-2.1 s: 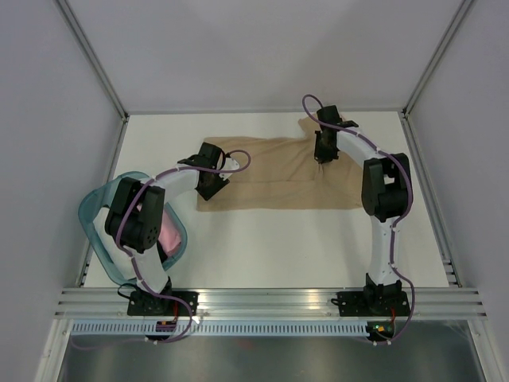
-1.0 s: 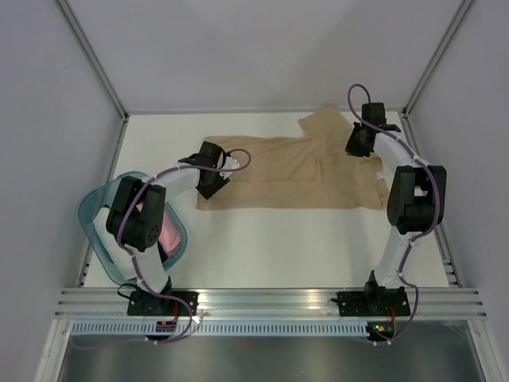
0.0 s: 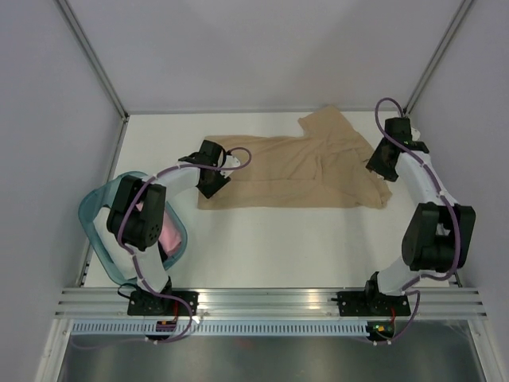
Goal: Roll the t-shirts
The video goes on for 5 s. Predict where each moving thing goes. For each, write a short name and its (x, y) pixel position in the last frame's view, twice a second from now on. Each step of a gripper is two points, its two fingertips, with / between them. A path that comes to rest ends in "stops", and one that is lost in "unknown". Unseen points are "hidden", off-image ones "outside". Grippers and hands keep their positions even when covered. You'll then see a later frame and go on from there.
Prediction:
tan t-shirt: (301, 168) (301, 168) (302, 169) (302, 169) (302, 169) (303, 177) (303, 191) (303, 197) stops
robot's left gripper: (203, 185)/(211, 194) (202, 186)/(210, 195) (202, 194)/(210, 203) (207, 193)/(216, 204) (206, 199)/(213, 213) (207, 205)/(207, 205) (201, 229)/(201, 229) (210, 204)/(216, 218) (316, 174)/(319, 181) (326, 186)/(328, 190) (328, 180)/(329, 182)
robot's right gripper: (373, 171)/(385, 178) (374, 203)/(383, 209) (386, 206)/(386, 207) (382, 201)/(390, 207) (382, 203)/(387, 207) (385, 211)/(385, 211) (387, 234)/(387, 234) (395, 209)/(404, 220) (363, 188)/(363, 188) (358, 188)/(358, 188) (363, 186)/(363, 186)

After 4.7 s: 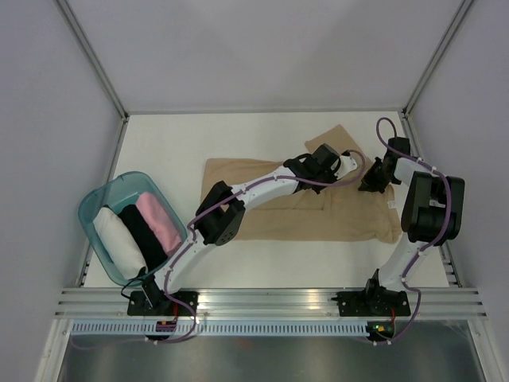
robot's left gripper: (324, 182)/(325, 185) (333, 180)/(335, 183) (333, 188)/(334, 190) (327, 187)/(327, 189) (323, 186)/(324, 188) (322, 185)/(323, 188) (315, 185)/(317, 189) (253, 183)/(261, 196) (207, 184)/(218, 193) (196, 163)/(207, 167) (195, 159)/(205, 161)
robot's right gripper: (361, 188)/(361, 188) (363, 183)/(363, 183) (363, 183)/(363, 183) (364, 184)/(364, 184) (368, 179)/(368, 179) (365, 188)/(365, 188) (370, 177)/(370, 177) (382, 158)/(382, 158) (362, 140)/(370, 145) (340, 120)/(354, 125) (337, 122)/(347, 127)

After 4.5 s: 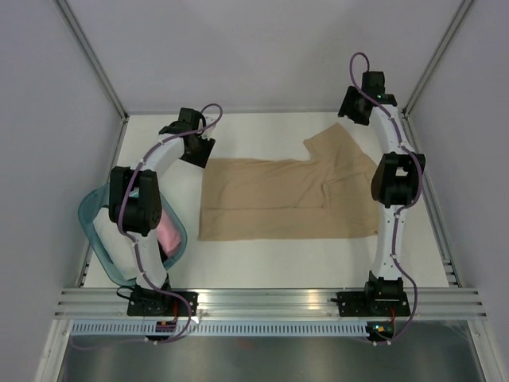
tan t-shirt: (305, 194) (305, 194) (305, 194) (305, 194) (305, 195) (302, 198) (301, 203) (301, 206) (301, 209) stops
robot's left gripper: (194, 162)/(206, 166) (194, 159)/(204, 162) (205, 161)/(214, 162) (214, 164)/(214, 164) (211, 163)/(211, 163) (208, 165)/(208, 165) (203, 174)/(203, 174) (202, 172)/(202, 172) (200, 186)/(200, 186) (198, 196)/(198, 196) (200, 200)/(200, 200)
robot's right gripper: (341, 115)/(356, 121) (337, 123)/(347, 127) (336, 125)/(338, 126) (334, 130)/(334, 130) (342, 134)/(342, 134) (345, 150)/(345, 150) (366, 174)/(366, 174) (374, 183)/(374, 183) (375, 206)/(375, 206) (378, 219)/(378, 219) (380, 212)/(389, 219)

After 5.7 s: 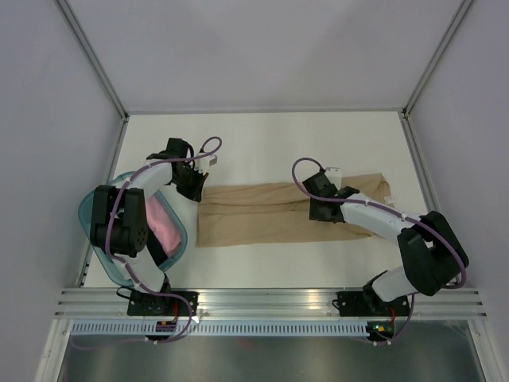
robot's right gripper: (317, 215)/(331, 216) (326, 217)/(326, 217) (331, 219)/(331, 219) (331, 228)/(331, 228) (315, 227)/(332, 227) (365, 226)/(376, 233) (372, 236)/(372, 236) (378, 213)/(386, 220) (374, 195)/(381, 200) (375, 195)/(375, 195) (383, 197)/(383, 197)

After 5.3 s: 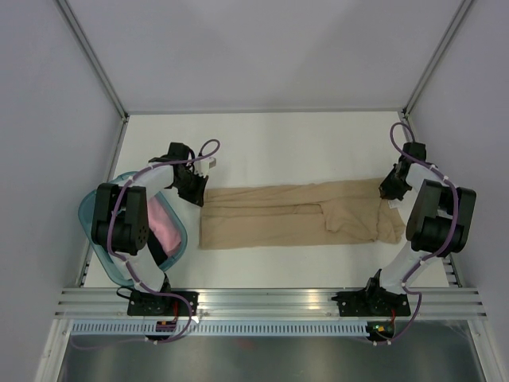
tan t-shirt: (305, 215) (305, 215) (305, 212) (305, 210) (305, 209) (304, 203) (294, 189) (290, 183) stops
robot's left gripper: (202, 204)/(203, 205) (198, 197)/(201, 199) (212, 201)/(214, 202) (212, 202)/(213, 203) (215, 193)/(217, 194) (215, 193)/(217, 195) (212, 198)/(214, 199) (214, 208)/(219, 212) (215, 209)/(221, 214) (227, 224)/(227, 224) (237, 247)/(237, 247)
robot's right gripper: (383, 196)/(383, 196) (390, 181)/(397, 185) (355, 191)/(355, 191) (360, 181)/(360, 181) (371, 196)/(371, 196) (374, 208)/(374, 208) (352, 147)/(352, 147) (338, 131)/(339, 132) (362, 126)/(367, 131) (353, 130)/(353, 130) (330, 122)/(331, 125)

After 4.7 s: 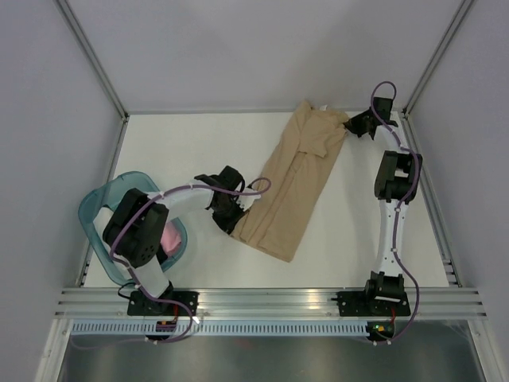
tan t-shirt: (293, 182) (292, 185) (292, 185) (292, 185) (292, 185) (295, 186) (299, 188) stops
robot's left gripper: (231, 234)/(231, 234) (233, 251)/(233, 251) (218, 239)/(218, 240) (223, 220)/(223, 220) (224, 219)/(225, 219) (225, 219)/(226, 219) (243, 231)/(245, 233) (255, 239)/(261, 242) (261, 241)/(266, 244) (265, 244)/(265, 244) (265, 244)/(265, 244)
robot's right gripper: (345, 125)/(345, 125) (337, 120)/(340, 126) (370, 133)/(376, 140) (312, 242)/(321, 245) (302, 254)/(302, 254) (330, 257)/(331, 258) (302, 230)/(309, 232) (285, 244)/(290, 245) (284, 246)/(286, 246) (290, 246)/(290, 246) (298, 249)/(301, 250)

